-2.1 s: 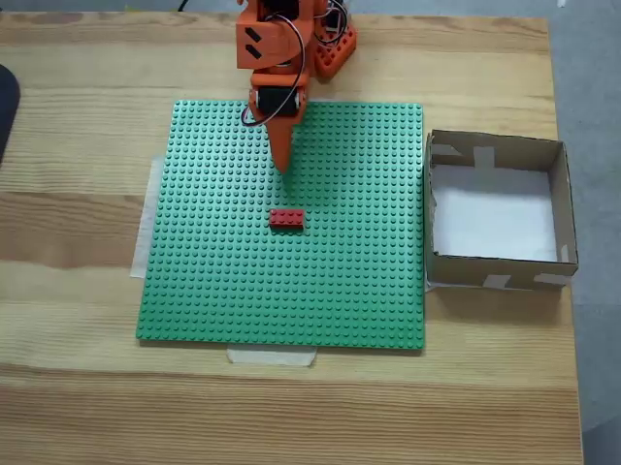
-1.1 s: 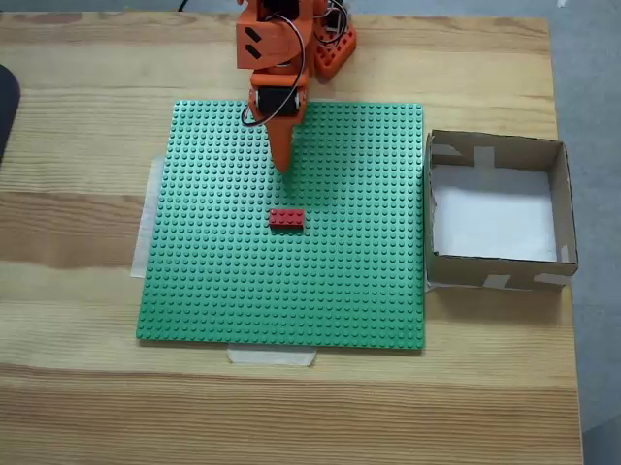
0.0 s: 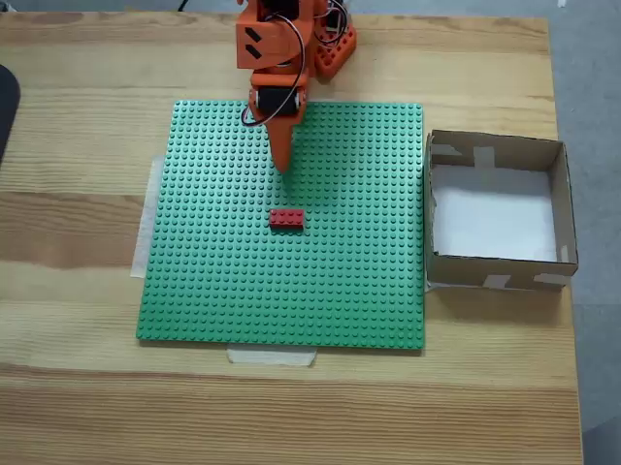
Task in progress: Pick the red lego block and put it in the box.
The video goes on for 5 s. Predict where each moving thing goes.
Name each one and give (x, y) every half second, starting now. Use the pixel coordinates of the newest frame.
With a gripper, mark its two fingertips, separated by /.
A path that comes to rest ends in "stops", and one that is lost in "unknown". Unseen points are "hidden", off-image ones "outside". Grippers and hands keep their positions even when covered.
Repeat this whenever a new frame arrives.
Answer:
orange gripper: (281, 171)/(282, 169) (281, 171)/(282, 169) (281, 171)/(282, 169) (281, 171)/(282, 169) (281, 171)/(282, 169) (281, 171)/(282, 169) (281, 171)/(282, 169) (282, 170)/(283, 167) (277, 157)/(278, 154) (269, 159)/(270, 155) (265, 179)/(266, 174)

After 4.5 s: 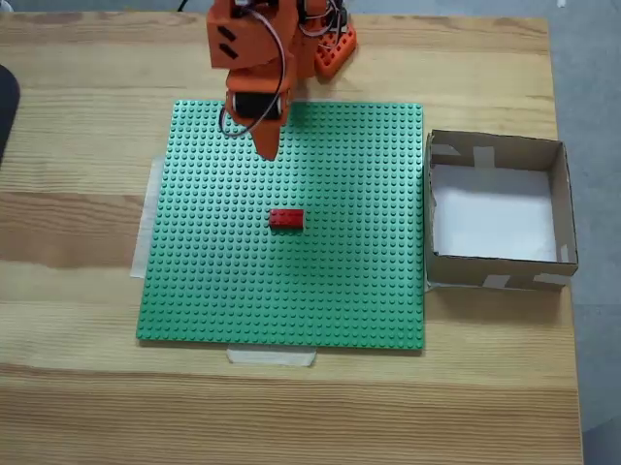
orange gripper: (269, 159)/(270, 155) (265, 179)/(266, 174) (277, 197)/(278, 190) (277, 232)/(278, 196) (278, 237)/(280, 200) (279, 238)/(281, 204) (279, 237)/(281, 206) (280, 235)/(282, 208) (281, 233)/(282, 210) stops

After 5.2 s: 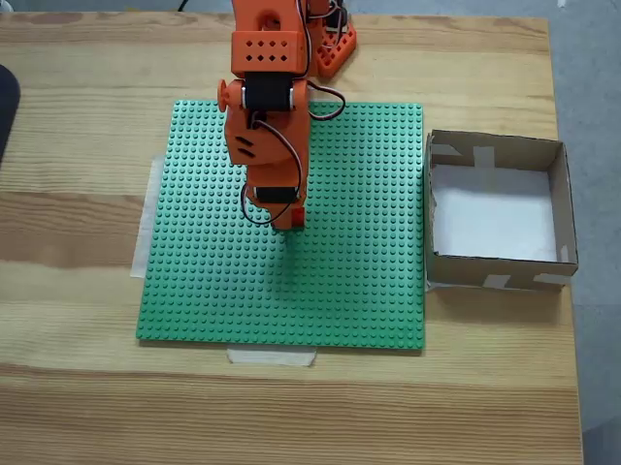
red lego block: (288, 218) (294, 215) (346, 202) (398, 190) (446, 185) (487, 192) (492, 194) (492, 194) (496, 197) (497, 210) (490, 232)
orange gripper: (282, 228)/(283, 211) (288, 226)/(289, 209) (345, 212)/(343, 196) (401, 198)/(396, 183) (453, 193)/(445, 178) (498, 200)/(487, 186) (504, 201)/(492, 187) (503, 201)/(492, 187) (512, 198)/(494, 185) (512, 186)/(488, 174) (491, 160)/(471, 151)

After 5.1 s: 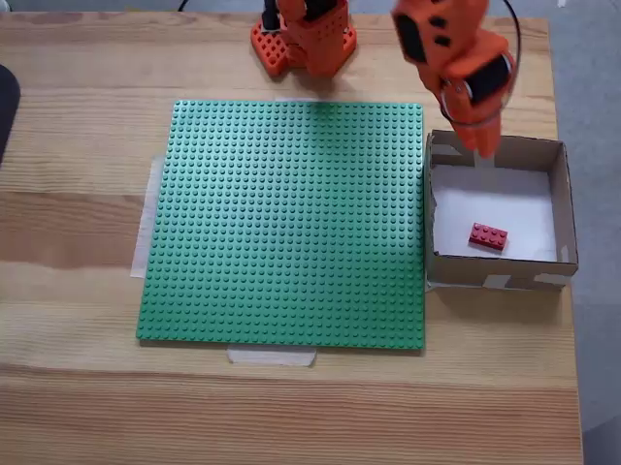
orange gripper: (487, 155)/(468, 146) (390, 137)/(382, 132) (316, 151)/(315, 145) (294, 162)/(295, 157) (290, 168)/(291, 163) (285, 173)/(286, 169) (283, 178)/(284, 174) stops

